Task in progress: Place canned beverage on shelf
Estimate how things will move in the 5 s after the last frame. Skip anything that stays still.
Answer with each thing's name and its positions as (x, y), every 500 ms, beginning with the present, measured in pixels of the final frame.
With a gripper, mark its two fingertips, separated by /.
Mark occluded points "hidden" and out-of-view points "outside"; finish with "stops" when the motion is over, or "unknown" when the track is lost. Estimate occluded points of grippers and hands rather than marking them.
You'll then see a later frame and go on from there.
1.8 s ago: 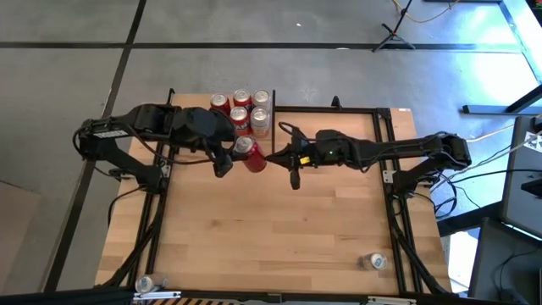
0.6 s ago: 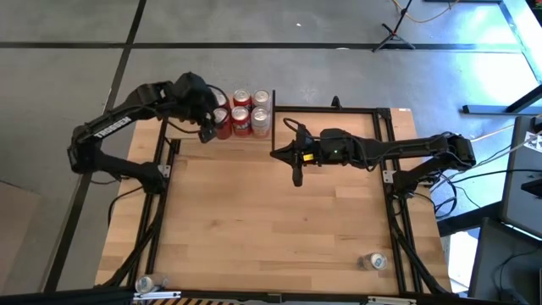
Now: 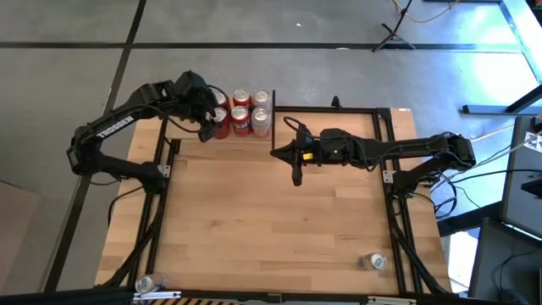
robot's left gripper: (214, 111)/(220, 124) (214, 108)/(220, 123) (212, 99)/(219, 114) (216, 101)/(223, 118) (229, 129)/(230, 148) (244, 160)/(242, 180) (261, 190)/(261, 210) (261, 207)/(263, 227) stops
robot's right gripper: (271, 152)/(271, 152) (271, 152)/(271, 152) (271, 152)/(271, 152) (271, 159)/(273, 148) (284, 162)/(287, 143) (303, 197)/(304, 180) (345, 249)/(343, 228) (377, 267)/(380, 247) (377, 272)/(383, 248) (372, 269)/(380, 247) (373, 261)/(377, 249)

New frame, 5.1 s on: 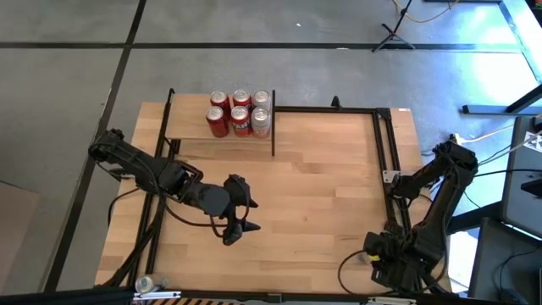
slim silver and blue can: (371, 258) (327, 232) (287, 210) (276, 214) stops
robot's left gripper: (258, 207)/(260, 226) (231, 196)/(230, 215) (212, 195)/(208, 212) (213, 198)/(210, 214) (215, 196)/(212, 213) (215, 194)/(213, 212) (218, 188)/(217, 206) (241, 191)/(242, 207) (268, 203)/(270, 219) (276, 204)/(279, 220) (277, 203)/(279, 214)
robot's right gripper: (372, 260)/(375, 248) (339, 242)/(342, 229) (295, 212)/(296, 199) (283, 217)/(281, 205) (283, 220)/(281, 207) (281, 223)/(278, 204) (283, 219)/(281, 196) (304, 206)/(304, 180) (327, 216)/(327, 191) stops

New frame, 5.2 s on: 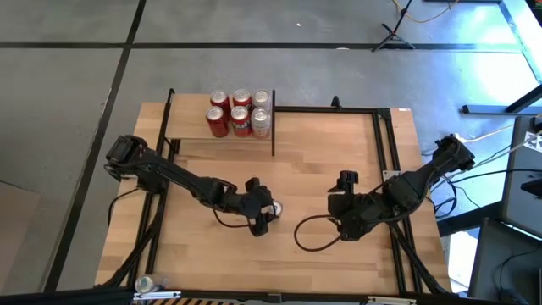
slim silver and blue can: (274, 212) (252, 195) (222, 165) (195, 136) (194, 121) (196, 112) (200, 108) stops
robot's left gripper: (276, 203)/(278, 213) (253, 184)/(256, 195) (218, 153)/(223, 161) (189, 126)/(197, 132) (180, 108)/(191, 113) (188, 99)/(197, 104) (195, 96)/(204, 101) (195, 97)/(207, 102) (190, 94)/(204, 102) (191, 91)/(203, 102) (211, 119)/(217, 134)
robot's right gripper: (328, 218)/(329, 193) (325, 213)/(327, 188) (318, 204)/(321, 180) (315, 201)/(319, 177) (314, 202)/(318, 178) (314, 203)/(318, 179) (313, 203)/(318, 179) (313, 203)/(318, 179) (313, 203)/(318, 179) stops

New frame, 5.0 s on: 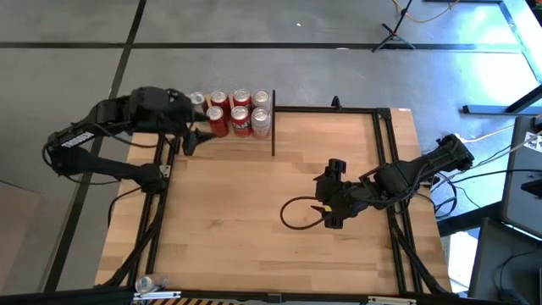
slim silver and blue can: (152, 283) (152, 283) (152, 283) (152, 283) (152, 283) hidden (152, 283) (152, 283) hidden (159, 277) (187, 258)
robot's left gripper: (211, 119)/(217, 134) (221, 153)/(223, 170) (223, 180)/(223, 199) (227, 204)/(225, 222) (196, 238)/(198, 255) (158, 276)/(161, 296) (145, 276)/(145, 298) (147, 271)/(146, 293) (147, 272)/(146, 293) (153, 271)/(154, 285) (178, 248)/(182, 259)
robot's right gripper: (312, 206)/(314, 181) (312, 205)/(313, 180) (312, 205)/(313, 181) (311, 207)/(311, 182) (310, 208)/(309, 182) (308, 208)/(307, 183) (307, 207)/(306, 182) (304, 210)/(304, 185) stops

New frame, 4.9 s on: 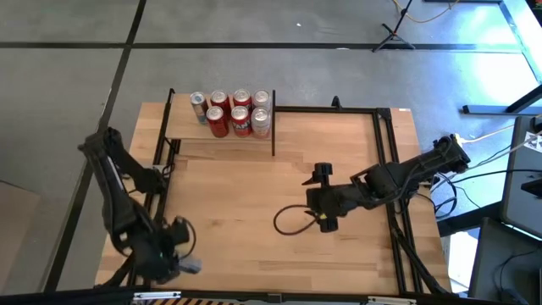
slim silver and blue can: (183, 264) (202, 233) (212, 209) (216, 198) (217, 191) (213, 177) (206, 158) (191, 130) (194, 118) stops
robot's left gripper: (173, 255)/(177, 267) (190, 227)/(194, 237) (200, 201)/(202, 212) (204, 190)/(205, 202) (208, 182)/(208, 194) (212, 167)/(215, 178) (202, 148)/(208, 158) (183, 119)/(193, 126) (188, 107)/(198, 113) (192, 106)/(201, 111) (193, 109)/(202, 114)
robot's right gripper: (305, 210)/(304, 186) (290, 203)/(291, 179) (264, 199)/(267, 182) (250, 186)/(250, 186) (237, 194)/(237, 194) (234, 186)/(234, 186) (247, 172)/(247, 172) (272, 151)/(272, 151) (276, 141)/(276, 141) stops

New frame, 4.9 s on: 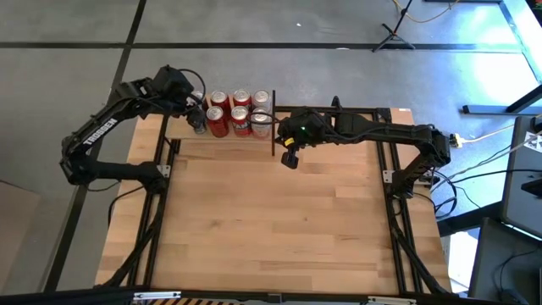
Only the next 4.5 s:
robot's left gripper: (192, 106)/(201, 111) (193, 108)/(204, 114) (191, 103)/(203, 111) (203, 117)/(204, 124) (217, 153)/(217, 154) (221, 152)/(221, 152) (220, 167)/(220, 168) (217, 171)/(217, 171) (213, 171)/(213, 171) (213, 171)/(212, 171)
robot's right gripper: (276, 141)/(276, 141) (276, 141)/(276, 141) (275, 141)/(275, 141) (272, 143)/(272, 143) (271, 162)/(271, 162) (279, 164)/(279, 164) (308, 156)/(308, 156) (325, 155)/(325, 155) (332, 152)/(332, 152) (347, 160)/(347, 160)

